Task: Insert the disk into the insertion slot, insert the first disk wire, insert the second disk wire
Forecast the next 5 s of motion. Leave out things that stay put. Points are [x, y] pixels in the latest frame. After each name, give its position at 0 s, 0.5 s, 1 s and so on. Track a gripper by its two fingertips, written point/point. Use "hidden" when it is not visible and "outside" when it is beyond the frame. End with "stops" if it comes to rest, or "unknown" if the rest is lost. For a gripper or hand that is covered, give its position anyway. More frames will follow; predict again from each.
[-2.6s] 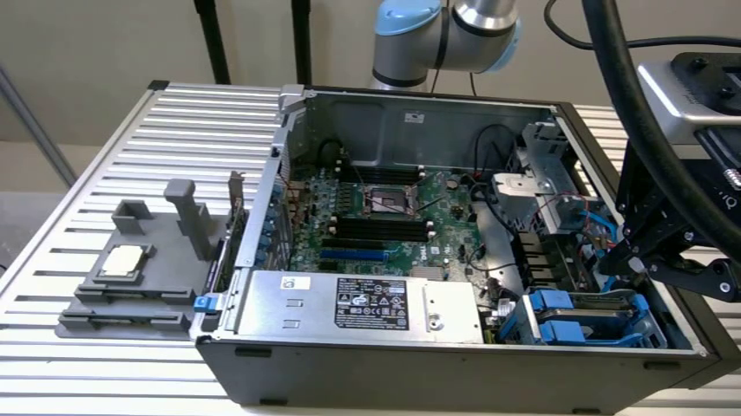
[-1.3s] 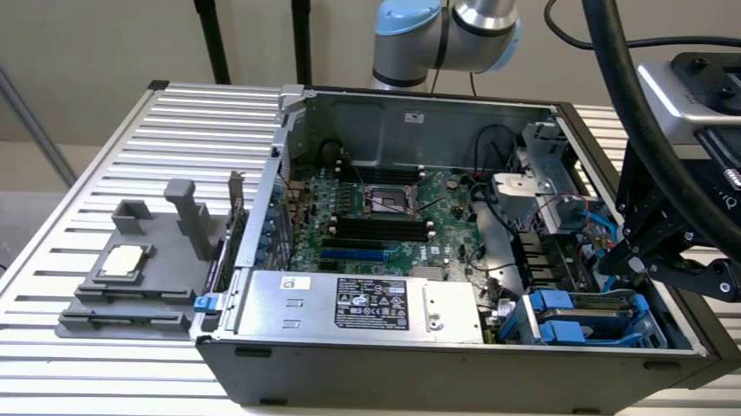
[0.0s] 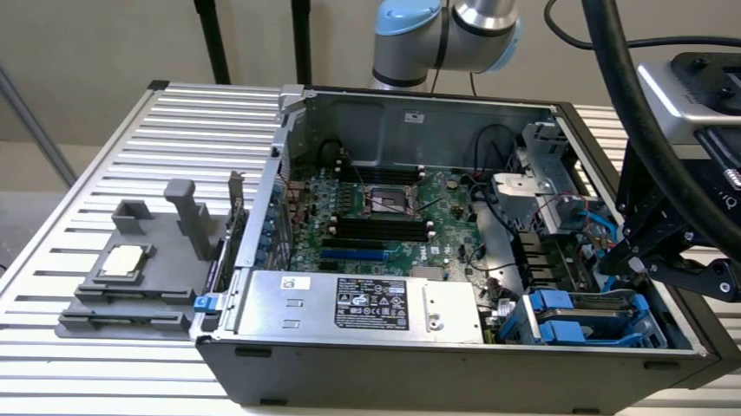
gripper: [615, 266]/[617, 269] [625, 262]/[627, 265] [639, 256]/[640, 260] [640, 253]/[641, 256] [632, 251]/[634, 255] [624, 252]/[626, 255] [617, 254]/[618, 257] [608, 255]/[611, 260] [599, 248]/[609, 268] [602, 254]/[613, 276] [608, 270]/[619, 293]

